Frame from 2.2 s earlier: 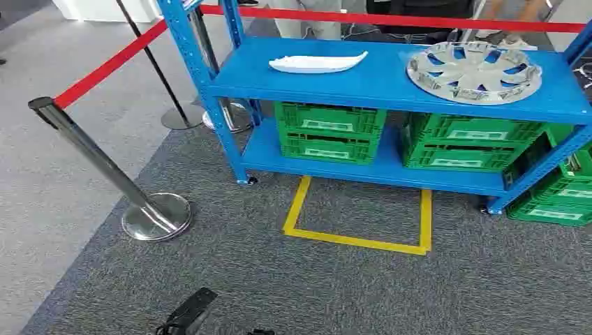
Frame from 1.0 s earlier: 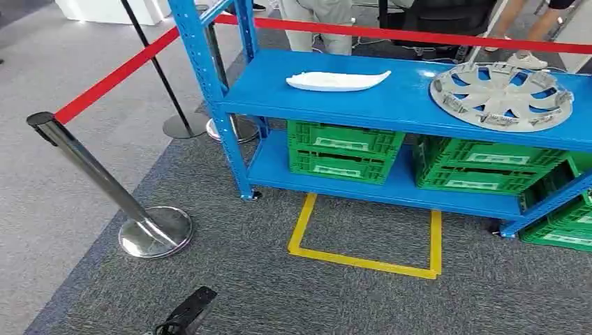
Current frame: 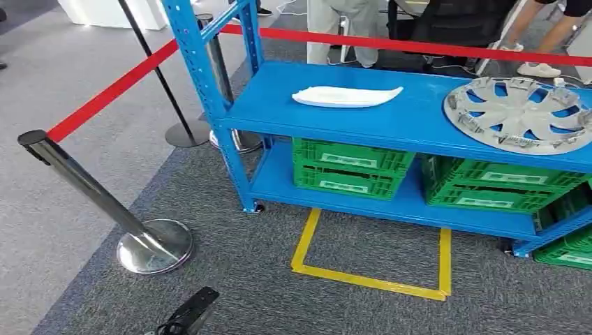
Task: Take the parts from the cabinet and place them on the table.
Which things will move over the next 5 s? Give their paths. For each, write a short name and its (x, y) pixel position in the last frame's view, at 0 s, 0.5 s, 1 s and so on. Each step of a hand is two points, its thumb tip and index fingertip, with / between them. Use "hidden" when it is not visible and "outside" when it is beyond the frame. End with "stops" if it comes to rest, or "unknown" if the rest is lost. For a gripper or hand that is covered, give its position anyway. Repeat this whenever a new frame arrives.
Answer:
white curved plastic part: (346, 96) (356, 102) (361, 112) (361, 121) (351, 128) (347, 139) (343, 151) (348, 162) (339, 169) (343, 169) (344, 169)

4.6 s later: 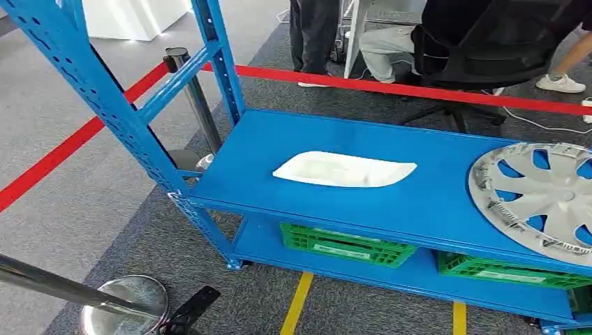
left robot hand: outside (224, 327)/(195, 295) (228, 282)/(202, 246) (231, 272)/(204, 236) (231, 274)/(205, 236) (227, 292)/(202, 253) (224, 306)/(201, 267) outside outside outside outside

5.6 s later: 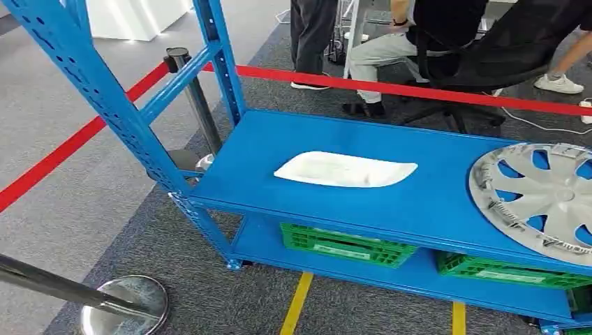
white curved plastic part: (344, 169) (344, 169) (344, 169) (344, 169) (344, 169) (344, 169) (344, 169) (338, 167) (327, 166) (334, 166) (335, 166)
left robot hand: outside outside (129, 180)/(81, 138) (176, 184)/(161, 142) (219, 199)/(224, 160) (231, 196)/(247, 157) (224, 182)/(244, 142) (219, 177)/(241, 136) (216, 174)/(237, 132) (236, 172)/(259, 131) (240, 169)/(266, 128)

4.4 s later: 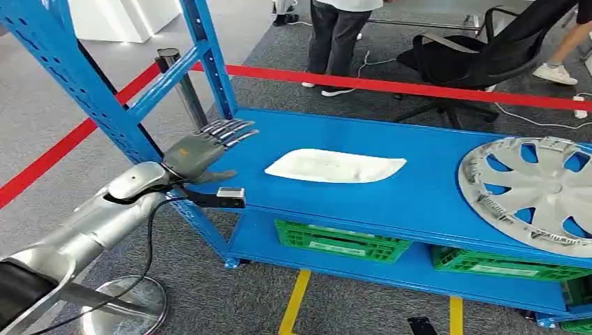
left robot hand: (235, 173)/(258, 131) (239, 170)/(265, 129) (244, 167)/(271, 126) (247, 164)/(277, 124) (248, 163)/(278, 123) (255, 164)/(287, 125) (268, 167)/(303, 130) (263, 180)/(293, 142) (249, 182)/(278, 144) (248, 179)/(276, 141) (252, 178)/(280, 140)

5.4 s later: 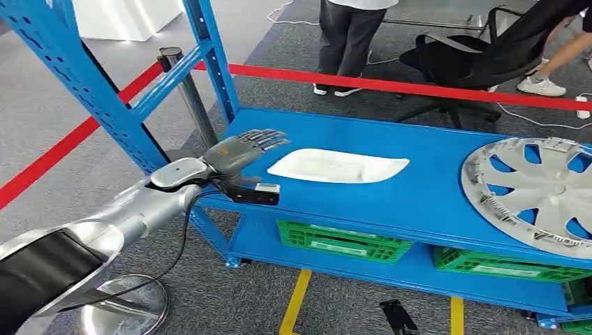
white curved plastic part: (337, 167) (337, 167) (337, 167) (337, 167) (337, 167) (337, 167) (337, 167) (338, 168) (338, 168) (341, 166) (371, 155)
left robot hand: (261, 180)/(290, 142) (269, 184)/(301, 146) (277, 188)/(313, 151) (275, 189)/(310, 154) (269, 188)/(302, 155) (271, 182)/(293, 161) (275, 175)/(283, 167) (276, 173)/(283, 167) (276, 173)/(283, 167) (280, 173)/(288, 165) (300, 157)/(310, 149)

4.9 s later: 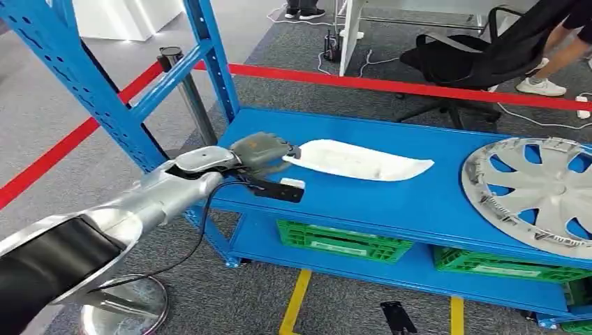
white curved plastic part: (356, 161) (428, 129) (492, 135) (507, 146) (513, 169) (516, 175) (512, 175) stops
left robot hand: (290, 164)/(300, 155) (339, 130)/(350, 121) (381, 126)/(394, 118) (387, 142)/(400, 133) (391, 164)/(404, 156) (393, 169)/(407, 162) (390, 169)/(404, 162) (385, 167)/(398, 161) stops

